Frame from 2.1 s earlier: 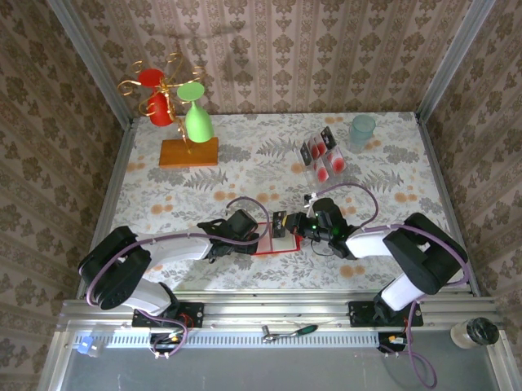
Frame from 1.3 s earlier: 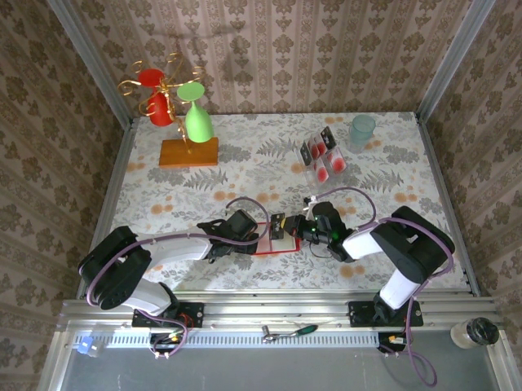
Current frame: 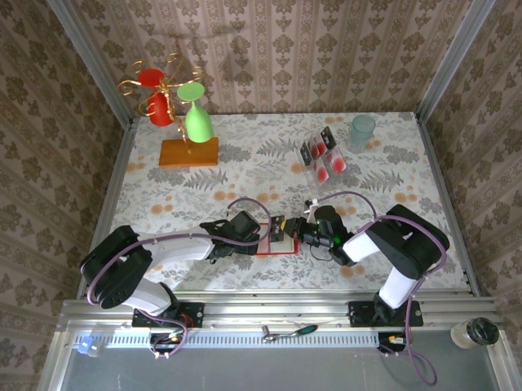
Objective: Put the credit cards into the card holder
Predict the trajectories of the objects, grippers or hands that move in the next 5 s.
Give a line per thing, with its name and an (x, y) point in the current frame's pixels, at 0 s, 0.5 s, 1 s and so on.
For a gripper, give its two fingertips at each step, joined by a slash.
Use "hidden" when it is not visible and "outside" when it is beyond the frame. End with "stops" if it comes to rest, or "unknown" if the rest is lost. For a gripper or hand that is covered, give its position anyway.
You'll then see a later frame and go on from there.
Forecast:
black credit card: (277, 228) (277, 226) (277, 229) (276, 231) (276, 233) (275, 235) (275, 237) (275, 238) (270, 237) stops
robot's right gripper: (282, 225)/(282, 225) (283, 223)/(283, 223) (281, 223)/(281, 224) (280, 226)/(280, 226) (282, 230)/(282, 231) (282, 234)/(283, 234) (281, 235)/(281, 235) (281, 236)/(281, 236) (274, 234)/(276, 235) (275, 235)/(283, 237) (275, 235)/(277, 235)

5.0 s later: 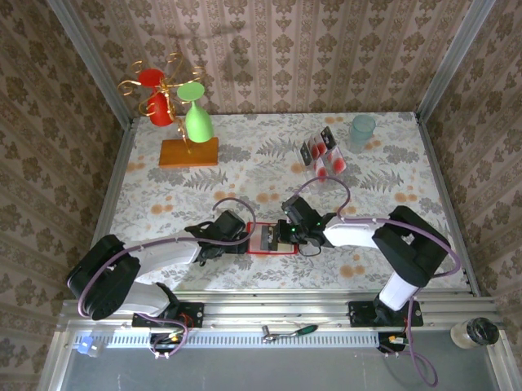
black credit card: (268, 238) (260, 239) (259, 239) (258, 239) stops
robot's left gripper: (213, 237)/(241, 239) (213, 237)/(241, 239) (213, 237)/(241, 239) (213, 237)/(241, 239) (213, 236)/(241, 239) (212, 236)/(240, 238) (203, 229)/(232, 228) (210, 227)/(239, 227) (207, 236)/(236, 237) (208, 239)/(237, 241) (210, 241)/(238, 243)
robot's right gripper: (275, 235)/(277, 235) (267, 234)/(268, 234) (269, 234)/(270, 234) (271, 236)/(271, 236) (265, 235)/(266, 235) (263, 235)/(263, 235) (266, 223)/(267, 223) (277, 228)/(277, 228) (269, 244)/(270, 244) (265, 245)/(266, 245) (264, 245)/(264, 244)

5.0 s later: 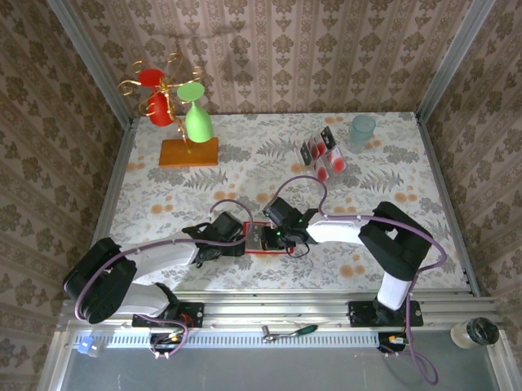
robot's left gripper: (210, 241)/(238, 243) (210, 241)/(238, 243) (209, 236)/(237, 237) (226, 225)/(254, 228) (241, 230)/(269, 235) (241, 233)/(268, 238) (240, 234)/(264, 239) (240, 234)/(264, 239) (240, 234)/(264, 238) (240, 234)/(264, 238) (235, 227)/(262, 230)
robot's right gripper: (264, 244)/(264, 244) (262, 242)/(263, 242) (278, 224)/(278, 224) (283, 230)/(284, 230) (280, 228)/(281, 228) (278, 228)/(278, 228) (274, 227)/(281, 228) (275, 227)/(284, 228) (273, 224)/(280, 225) (272, 223)/(277, 224) (265, 220)/(273, 222)

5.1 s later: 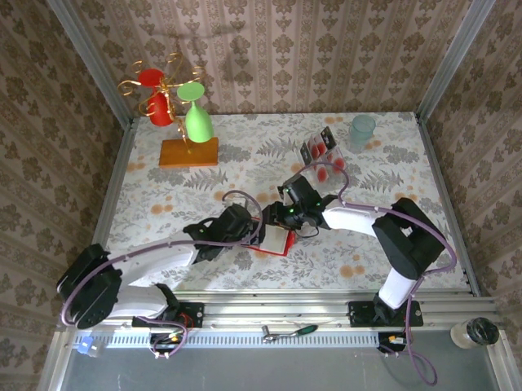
robot's left gripper: (231, 224)/(259, 227) (208, 221)/(236, 220) (204, 224)/(232, 222) (208, 228)/(236, 226) (226, 224)/(254, 228) (220, 227)/(248, 231) (215, 231)/(243, 235) (214, 234)/(242, 237) (214, 228)/(242, 230) (216, 221)/(244, 222) (217, 221)/(245, 221)
robot's right gripper: (262, 220)/(272, 223) (245, 220)/(258, 223) (242, 221)/(255, 225) (248, 209)/(261, 213) (281, 219)/(296, 220) (294, 237)/(302, 237) (299, 231)/(299, 231) (299, 229)/(301, 229) (302, 199)/(312, 201) (314, 161)/(325, 162) (316, 161)/(326, 161)

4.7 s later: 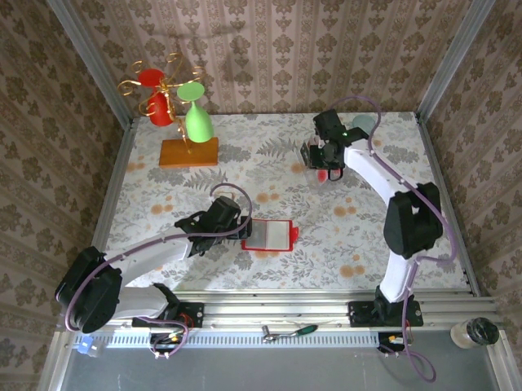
red and white credit card: (321, 171) (321, 171) (321, 171) (321, 171) (321, 168) (310, 176) (287, 215) (270, 225) (267, 230) stops
robot's left gripper: (216, 221)/(245, 222) (218, 220)/(246, 221) (218, 220)/(246, 221) (218, 220)/(246, 221) (218, 220)/(246, 221) (217, 221)/(245, 222) (214, 221)/(243, 224) (213, 223)/(242, 226) (213, 225)/(241, 228) (213, 227)/(242, 230) (218, 231)/(245, 236)
robot's right gripper: (314, 162)/(324, 163) (317, 162)/(326, 161) (320, 167)/(326, 166) (322, 167)/(325, 167) (320, 165)/(321, 165) (315, 156)/(316, 156) (289, 216)/(290, 216) (274, 222)/(275, 222) (271, 225)/(271, 225) stops

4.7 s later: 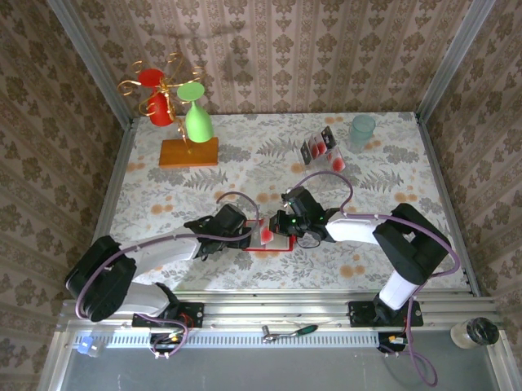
red and white credit card: (266, 231) (271, 229) (277, 227) (275, 226) (273, 225) (272, 225) (272, 225) (272, 225) (271, 228) (269, 230) (268, 233)
robot's right gripper: (269, 227)/(270, 227) (269, 226)/(270, 227) (280, 224)/(281, 224) (278, 221)/(279, 221) (275, 221)/(275, 222) (276, 223)/(276, 223) (276, 223)/(276, 223) (276, 223)/(276, 223) (275, 224)/(276, 224) (274, 228)/(275, 228) (274, 231)/(274, 231)

